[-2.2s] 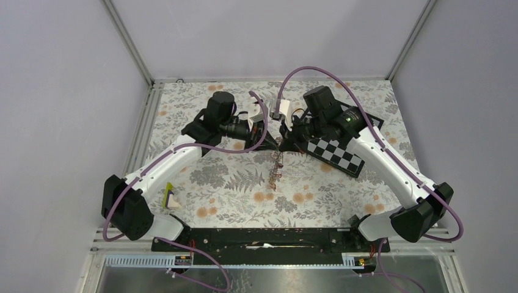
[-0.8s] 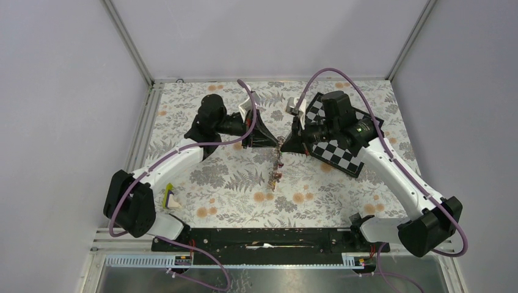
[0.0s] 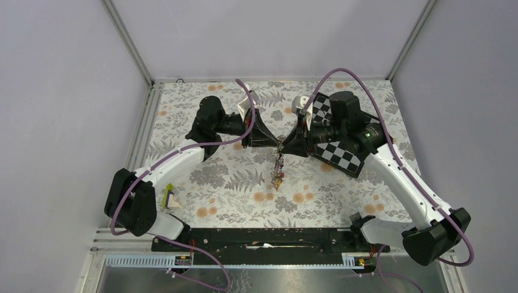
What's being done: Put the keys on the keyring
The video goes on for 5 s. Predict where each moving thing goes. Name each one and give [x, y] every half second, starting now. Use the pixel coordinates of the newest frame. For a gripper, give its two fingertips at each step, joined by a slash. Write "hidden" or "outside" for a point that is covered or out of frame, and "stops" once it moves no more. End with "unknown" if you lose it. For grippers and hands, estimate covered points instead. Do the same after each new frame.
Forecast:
robot's right gripper: [281, 151]/[282, 144] [279, 148]/[280, 143] [281, 144]/[281, 144] [284, 143]/[284, 143] [284, 146]/[284, 146] [284, 146]/[284, 146] [286, 146]/[287, 141] [285, 144]/[287, 133] [279, 148]/[280, 140] [279, 147]/[279, 145] [279, 146]/[279, 146]

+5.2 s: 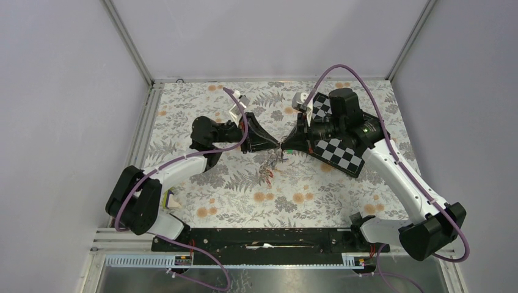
large keyring with colour-tagged keys: [272, 165] [279, 167] [282, 165] [283, 163] [283, 160] [279, 169] [277, 172] [280, 169] [279, 171] [272, 171] [271, 174]
robot's left gripper: [280, 143]/[279, 144] [285, 134]/[285, 139] [283, 142]/[283, 149] [285, 142]/[286, 145] [285, 145]/[286, 145] [284, 148]/[284, 149] [283, 148]/[283, 148] [283, 148]/[282, 149] [281, 151]/[281, 151] [279, 153]/[279, 153] [280, 157]/[280, 157]
robot's right gripper: [281, 146]/[281, 146] [285, 149]/[285, 149] [287, 149]/[287, 149] [287, 147]/[287, 147] [288, 146]/[288, 146] [286, 150]/[288, 146] [286, 156]/[287, 151] [284, 153]/[284, 153] [282, 157]/[282, 157] [278, 159]/[278, 159] [276, 161]/[276, 161]

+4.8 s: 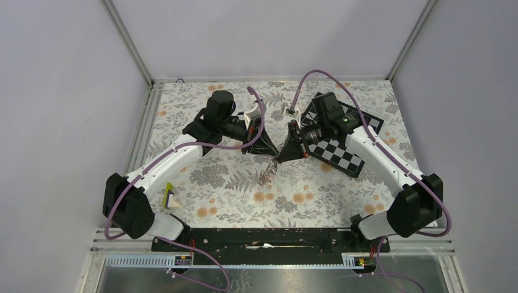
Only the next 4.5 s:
large keyring with colour-tagged keys: [270, 170] [274, 180] [274, 182] [266, 172] [269, 157] [256, 152] stops
robot's left gripper: [279, 155]/[279, 155] [284, 166]/[284, 166] [281, 166]/[281, 166] [273, 153]/[273, 153] [271, 136]/[271, 136] [241, 138]/[242, 138] [228, 158]/[231, 160] [200, 131]/[219, 142] [182, 118]/[206, 126] [175, 115]/[201, 122]
robot's right gripper: [277, 160]/[277, 160] [269, 164]/[269, 163] [273, 159]/[273, 158] [284, 157]/[284, 155] [296, 154]/[298, 149] [298, 159]/[300, 154] [298, 161]/[301, 156] [306, 151]/[321, 138] [322, 132]/[345, 123] [326, 129]/[351, 121]

